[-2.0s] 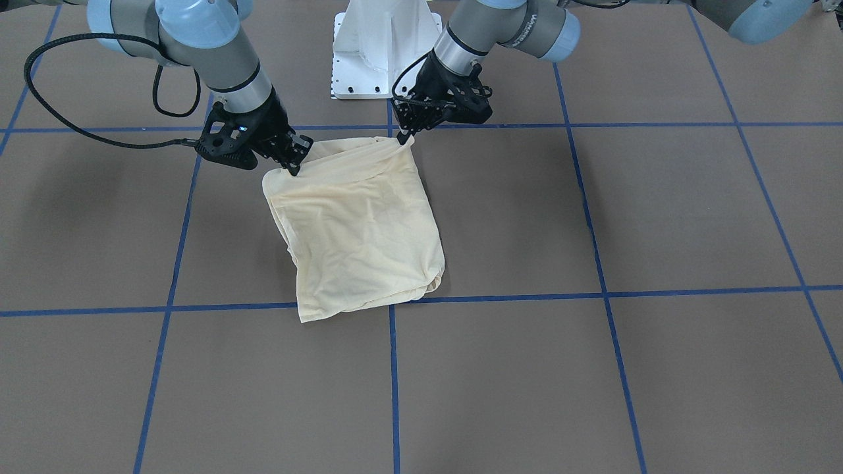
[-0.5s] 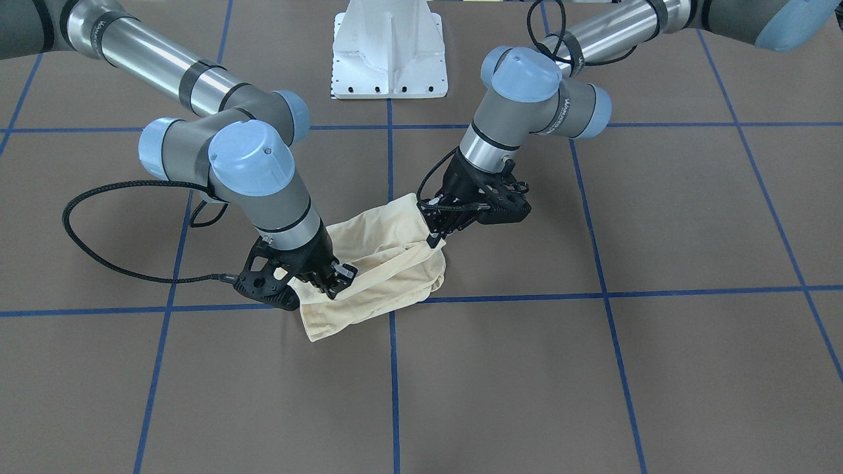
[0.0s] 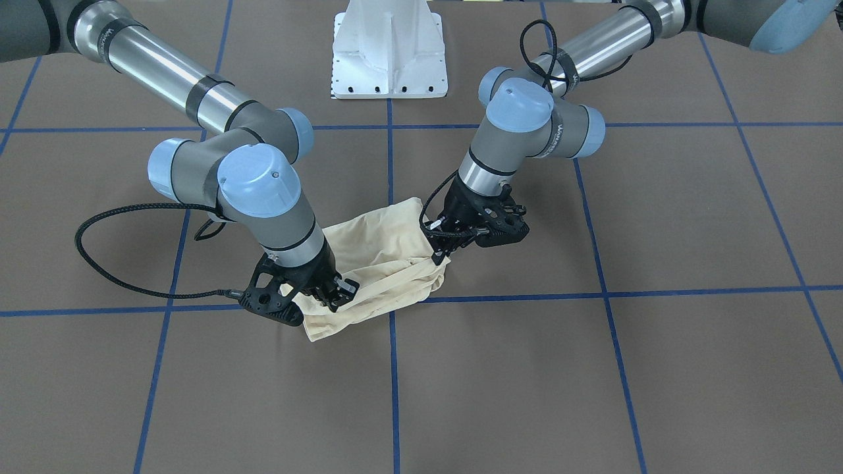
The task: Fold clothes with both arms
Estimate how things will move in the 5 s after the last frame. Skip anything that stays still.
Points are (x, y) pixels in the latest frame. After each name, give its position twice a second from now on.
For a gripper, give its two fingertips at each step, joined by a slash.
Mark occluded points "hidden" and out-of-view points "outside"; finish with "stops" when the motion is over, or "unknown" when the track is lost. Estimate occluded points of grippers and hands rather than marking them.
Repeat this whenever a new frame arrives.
robot's left gripper: (437, 263)/(436, 263) (433, 265)/(432, 266) (450, 266)/(430, 269) (488, 245)/(447, 250) (500, 241)/(458, 245) (504, 242)/(462, 246) (509, 246)/(467, 250) (516, 250)/(474, 254) (524, 255)/(482, 260) (534, 258)/(493, 264) (538, 259)/(496, 265)
robot's right gripper: (334, 308)/(332, 307) (342, 309)/(340, 308) (354, 314)/(332, 309) (372, 282)/(325, 276) (385, 244)/(339, 247) (391, 255)/(346, 264) (405, 275)/(360, 286) (421, 306)/(374, 318) (425, 316)/(377, 327) (426, 308)/(379, 320) (430, 308)/(384, 320)

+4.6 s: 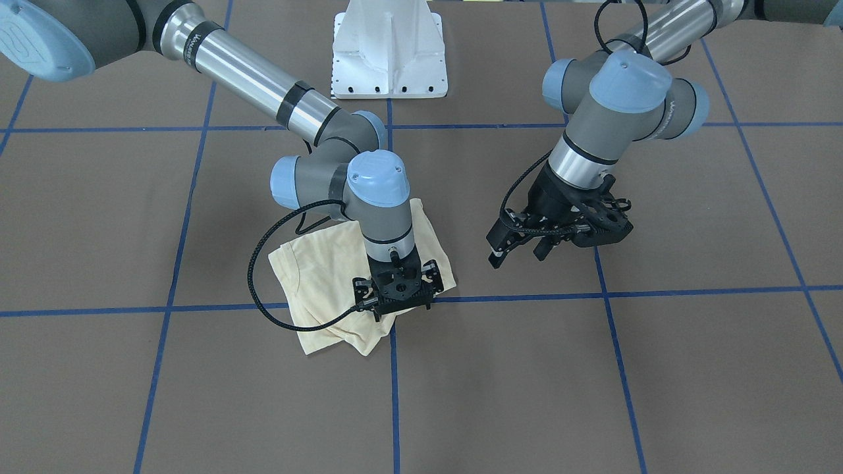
robot's left gripper: (536, 259)/(494, 265) (539, 259)/(497, 266) (571, 253)/(527, 254) (686, 240)/(635, 231) outside/(788, 237) outside outside outside outside outside outside
robot's right gripper: (426, 308)/(379, 319) (434, 308)/(387, 320) (420, 309)/(369, 322) (312, 306)/(253, 315) (148, 266)/(79, 286) (5, 237)/outside outside outside outside outside outside

